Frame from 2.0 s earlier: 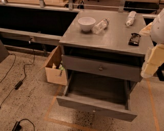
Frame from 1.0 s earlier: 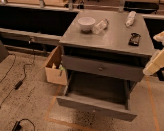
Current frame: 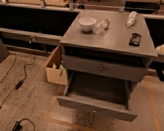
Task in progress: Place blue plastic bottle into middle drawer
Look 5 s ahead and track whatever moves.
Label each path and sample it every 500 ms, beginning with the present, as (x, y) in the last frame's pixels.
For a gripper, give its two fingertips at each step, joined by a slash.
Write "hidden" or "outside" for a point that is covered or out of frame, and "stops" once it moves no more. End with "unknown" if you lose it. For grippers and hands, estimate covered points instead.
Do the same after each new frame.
robot gripper with yellow fingers: (157, 50)/(163, 37) (150, 32)/(163, 25) (146, 27)/(163, 22) (138, 30)/(161, 24) (130, 28)/(157, 22) (124, 25)/(152, 20) (119, 23)/(146, 20) (118, 21)/(144, 19) (117, 21)/(143, 19) (118, 20)/(141, 20) (122, 20)/(134, 19)

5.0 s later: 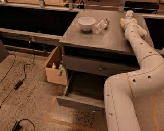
plastic bottle with blue-white label: (129, 17) (127, 16) (131, 13) (138, 9) (147, 8) (145, 12) (143, 17) (146, 22) (152, 31) (156, 39) (157, 43)
robot gripper with yellow fingers: (122, 20)/(134, 19) (124, 20)/(132, 19) (130, 16)/(137, 14) (139, 12)/(145, 9) (150, 10)/(157, 6) (149, 13)/(156, 9) (149, 16)/(155, 12) (153, 18)/(158, 15) (158, 21)/(162, 17) (162, 23)/(163, 19) (163, 27)/(163, 22)

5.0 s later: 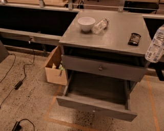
plastic bottle with blue-white label: (157, 43) (154, 54) (147, 57) (131, 66) (116, 76) (105, 86) (103, 96) stops
robot gripper with yellow fingers: (163, 27)/(163, 22) (163, 39)/(163, 33) (160, 46)/(158, 40) (151, 51)/(150, 46) (141, 55)/(142, 52) (133, 60)/(135, 57) (127, 64)/(128, 61) (127, 64)/(129, 61) (124, 64)/(134, 60) (123, 68)/(146, 59) (127, 69)/(154, 59)

